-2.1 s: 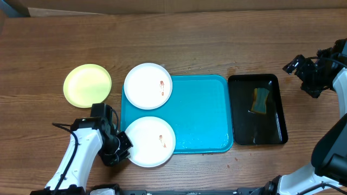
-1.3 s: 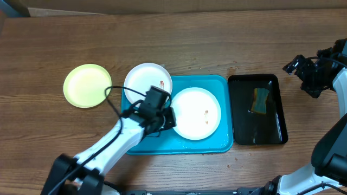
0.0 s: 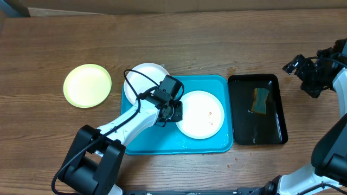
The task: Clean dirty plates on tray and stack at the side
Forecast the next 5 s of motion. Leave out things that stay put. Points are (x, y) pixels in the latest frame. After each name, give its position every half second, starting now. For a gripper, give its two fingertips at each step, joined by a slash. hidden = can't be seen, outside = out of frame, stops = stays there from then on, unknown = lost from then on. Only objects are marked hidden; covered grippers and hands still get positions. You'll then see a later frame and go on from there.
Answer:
robot's right gripper: (283, 69)/(301, 86) (282, 66)/(299, 82) (255, 82)/(274, 90) (254, 92)/(272, 96) (253, 96)/(268, 99) (244, 95)/(259, 98) (246, 104)/(258, 107) (248, 101)/(259, 104) (249, 95)/(260, 97) (249, 88)/(263, 90) (256, 89)/(257, 89)

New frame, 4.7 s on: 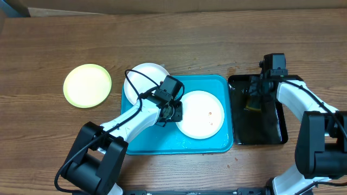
white plate: (200, 115) (200, 115) (199, 115) (194, 113) (192, 112) (192, 112) (192, 112) (192, 112) (192, 112) (193, 112) (196, 113)
green and yellow sponge: (254, 100) (254, 103) (254, 107) (255, 106) (253, 107) (249, 108) (249, 108) (249, 107) (249, 105) (252, 101) (256, 105)
robot's left gripper: (170, 115)/(179, 115) (169, 115)/(180, 115) (174, 115)/(175, 115) (169, 113)/(169, 113) (167, 114)/(169, 114) (166, 113)/(171, 112) (166, 113)/(171, 113) (166, 113)/(171, 113) (166, 113)/(171, 113) (169, 112)/(171, 112) (172, 114)/(177, 113)
robot's right gripper: (250, 88)/(263, 90) (253, 93)/(260, 94) (249, 100)/(264, 103) (248, 101)/(260, 103) (247, 103)/(257, 105) (239, 104)/(257, 106) (242, 105)/(256, 107) (248, 104)/(252, 104) (247, 103)/(252, 103) (253, 98)/(253, 98) (258, 100)/(258, 100)

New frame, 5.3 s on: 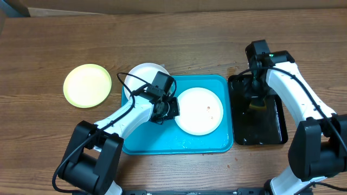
green and yellow sponge: (258, 100) (262, 97) (256, 99) (233, 96) (219, 99) (216, 109) (210, 109) (203, 103) (241, 95) (252, 101) (253, 99)
robot's right gripper: (259, 96)/(259, 96) (264, 92)/(264, 92) (258, 93)/(258, 93) (242, 82)/(242, 82) (213, 93)/(213, 93) (216, 103)/(216, 103) (209, 110)/(209, 110) (198, 103)/(198, 103) (246, 88)/(246, 88) (252, 95)/(260, 96) (262, 72)/(282, 78)

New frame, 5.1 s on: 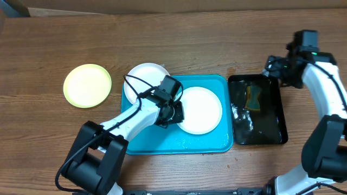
white plate: (198, 111) (202, 115) (203, 100) (215, 87) (240, 89) (261, 95) (258, 93) (253, 96) (208, 87) (137, 67) (103, 72)
robot's left gripper: (174, 119)/(181, 118) (177, 118)/(179, 117) (176, 104)/(176, 104) (184, 79)/(184, 79) (212, 83)/(212, 83) (236, 87)/(237, 87) (244, 87)/(244, 88) (235, 92)/(235, 92) (202, 82)/(202, 82) (112, 79)/(112, 79) (64, 91)/(65, 91)
robot's right gripper: (267, 72)/(291, 81) (274, 73)/(298, 84) stops

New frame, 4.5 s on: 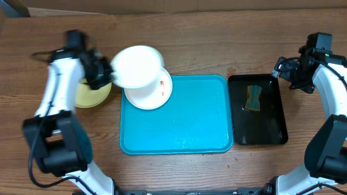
white plate: (137, 67) (103, 72) (83, 79) (85, 85) stops
white plate: (148, 86) (148, 86) (148, 86) (148, 86) (148, 86) (148, 86) (148, 86) (150, 83) (159, 93) (176, 106) (176, 106)
robot's left gripper: (112, 79)/(112, 79) (64, 91)/(65, 91) (63, 92)/(63, 92) (66, 96)/(77, 85) (107, 89)/(114, 84) (124, 86)/(134, 83) (118, 87)/(128, 84) (127, 89)/(127, 89) (134, 101)/(134, 101) (148, 108)/(157, 106) (149, 109)/(159, 107)

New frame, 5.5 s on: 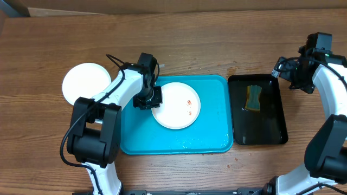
robot's right gripper: (274, 73)/(298, 84) (263, 74)/(285, 84) (254, 79)/(274, 89) (246, 83)/(269, 91) (244, 98)/(263, 102) (248, 106)/(257, 108) (245, 102)/(263, 105) (247, 96)/(264, 99) (250, 90)/(263, 92) (255, 92)/(257, 92) (249, 96)/(266, 99)

